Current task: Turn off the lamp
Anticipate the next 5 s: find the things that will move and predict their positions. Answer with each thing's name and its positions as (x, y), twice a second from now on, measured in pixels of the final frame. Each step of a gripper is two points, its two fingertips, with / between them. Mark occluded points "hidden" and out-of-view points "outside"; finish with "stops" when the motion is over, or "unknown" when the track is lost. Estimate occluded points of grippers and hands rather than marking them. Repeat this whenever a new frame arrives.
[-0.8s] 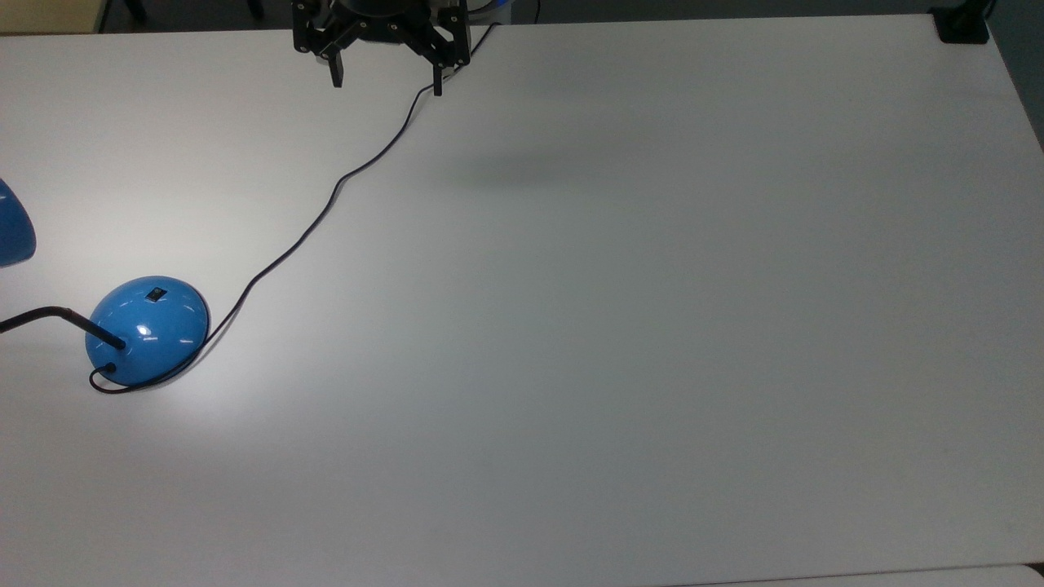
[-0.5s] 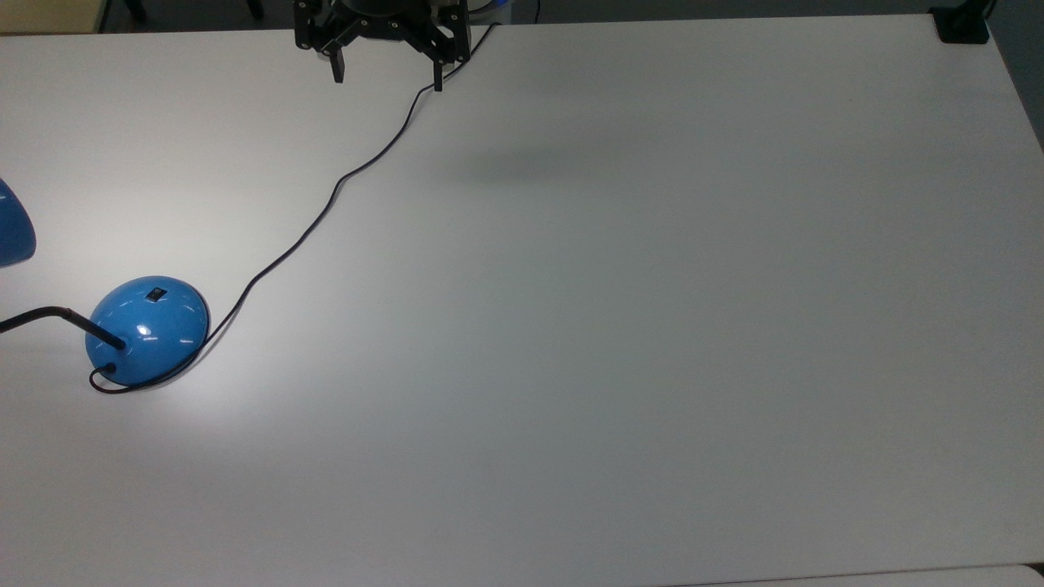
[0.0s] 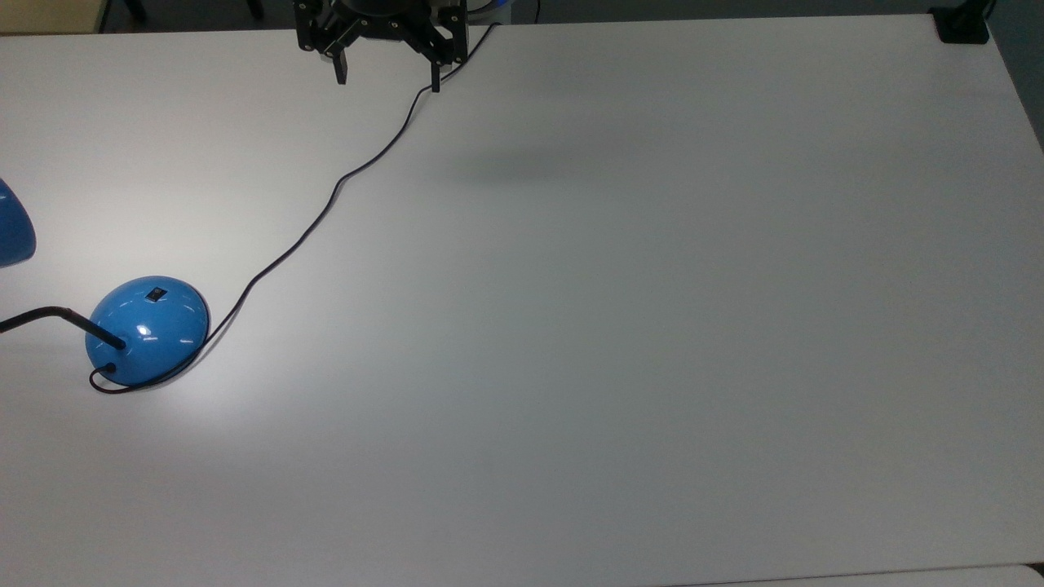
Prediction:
gripper: (344, 75)/(432, 81) (381, 86)/(399, 87) (360, 90)/(360, 90) (212, 130)/(213, 130) (172, 213)/(173, 213) (160, 252)/(161, 252) (159, 271)/(160, 271) (157, 276)/(157, 276) stops

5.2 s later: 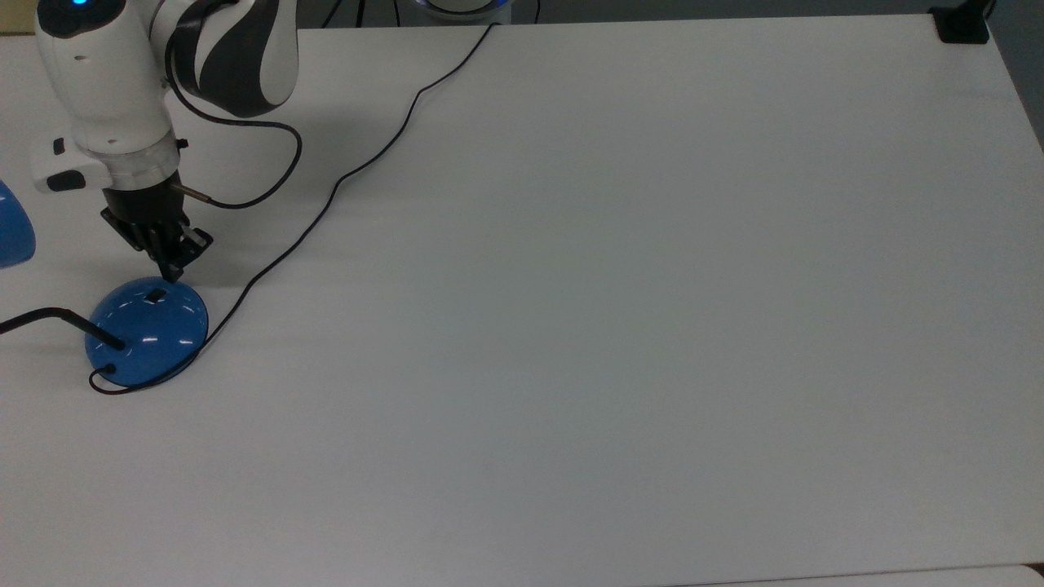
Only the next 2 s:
gripper: (171, 276)/(172, 276) (335, 221)/(336, 221) (414, 133)/(415, 133) (399, 111)/(426, 112) (353, 93)/(442, 101)

